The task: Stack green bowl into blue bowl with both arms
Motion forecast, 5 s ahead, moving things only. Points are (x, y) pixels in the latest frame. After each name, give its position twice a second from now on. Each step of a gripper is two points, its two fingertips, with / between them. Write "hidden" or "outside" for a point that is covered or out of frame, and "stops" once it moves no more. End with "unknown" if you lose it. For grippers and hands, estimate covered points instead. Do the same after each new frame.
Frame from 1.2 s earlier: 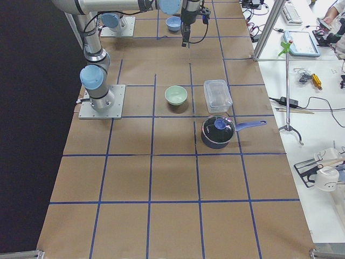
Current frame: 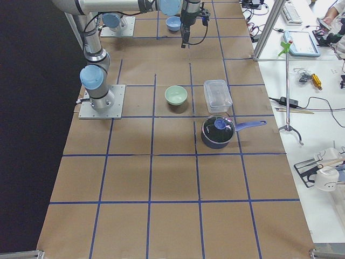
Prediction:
green bowl: (176, 96) (176, 96) (176, 96) (176, 96) (176, 96) (176, 96) (176, 95) (177, 94) (179, 89) (182, 81) (187, 68)
blue bowl: (174, 24) hidden hidden hidden (175, 24) (182, 27) (188, 31) (191, 44) hidden hidden hidden
left gripper: (183, 48)/(185, 44) (180, 65)/(183, 60) (177, 81)/(180, 77) (178, 94)/(180, 89) (179, 105)/(179, 98) (178, 106)/(179, 100) (177, 107)/(178, 101) (179, 103)/(179, 100) (180, 98)/(181, 96) (183, 90)/(183, 88) (188, 77)/(188, 75)
right gripper: outside outside outside outside (176, 30)/(177, 27) (182, 33)/(182, 30) (187, 37)/(188, 35) (189, 50)/(190, 48) (189, 56)/(190, 54) (189, 58)/(189, 56) outside

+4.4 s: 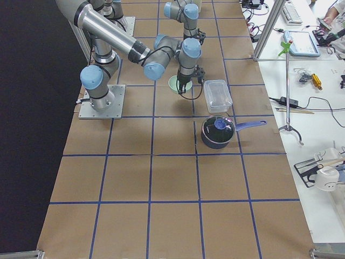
green bowl: (180, 84) (185, 72) (191, 59) (192, 49) (193, 40) (193, 42) (192, 46) (192, 51) stops
left gripper: (181, 93)/(182, 91) (186, 80)/(187, 78) (191, 68)/(192, 65) (192, 57)/(193, 55) (192, 47)/(193, 45) (193, 49)/(193, 46) (193, 52)/(194, 49) (193, 56)/(194, 53) (190, 55)/(191, 51) (184, 51)/(186, 47) (179, 46)/(182, 42)

